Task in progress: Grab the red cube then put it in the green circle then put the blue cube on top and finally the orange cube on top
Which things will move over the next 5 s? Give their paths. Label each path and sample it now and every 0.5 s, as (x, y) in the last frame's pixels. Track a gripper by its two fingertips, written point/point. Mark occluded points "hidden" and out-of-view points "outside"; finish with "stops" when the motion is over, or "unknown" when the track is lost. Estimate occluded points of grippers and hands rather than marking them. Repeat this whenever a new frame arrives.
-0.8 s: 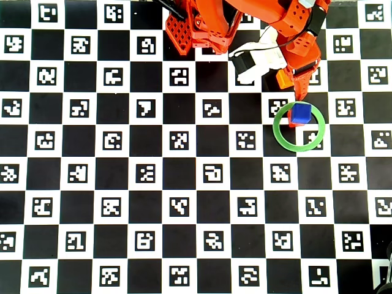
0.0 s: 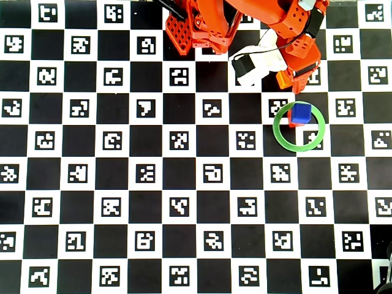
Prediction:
orange cube: (286, 78) (285, 76) (281, 74) (274, 74) (278, 76) (293, 83) (307, 93) (313, 100) (312, 106) (308, 107) (305, 108)
red robot gripper: (282, 69)/(296, 94) (281, 69)/(293, 90) (278, 69)/(288, 88) (271, 68)/(281, 88) (276, 70)/(285, 91) (292, 77)/(298, 100) (306, 87)/(309, 110) (313, 93)/(314, 117) (312, 98)/(314, 122) (308, 100)/(309, 124) (305, 101)/(306, 124)

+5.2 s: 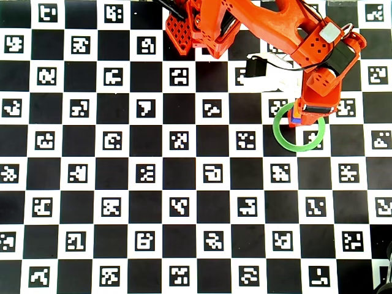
red robot gripper: (304, 102)/(305, 125) (304, 100)/(305, 132) (303, 99)/(305, 139) (301, 96)/(303, 141) (297, 85)/(298, 129) (286, 74)/(299, 123) (248, 80)/(260, 106) (225, 98)/(235, 111) (206, 119)/(213, 122) (198, 122)/(204, 122) (196, 111)/(202, 111)

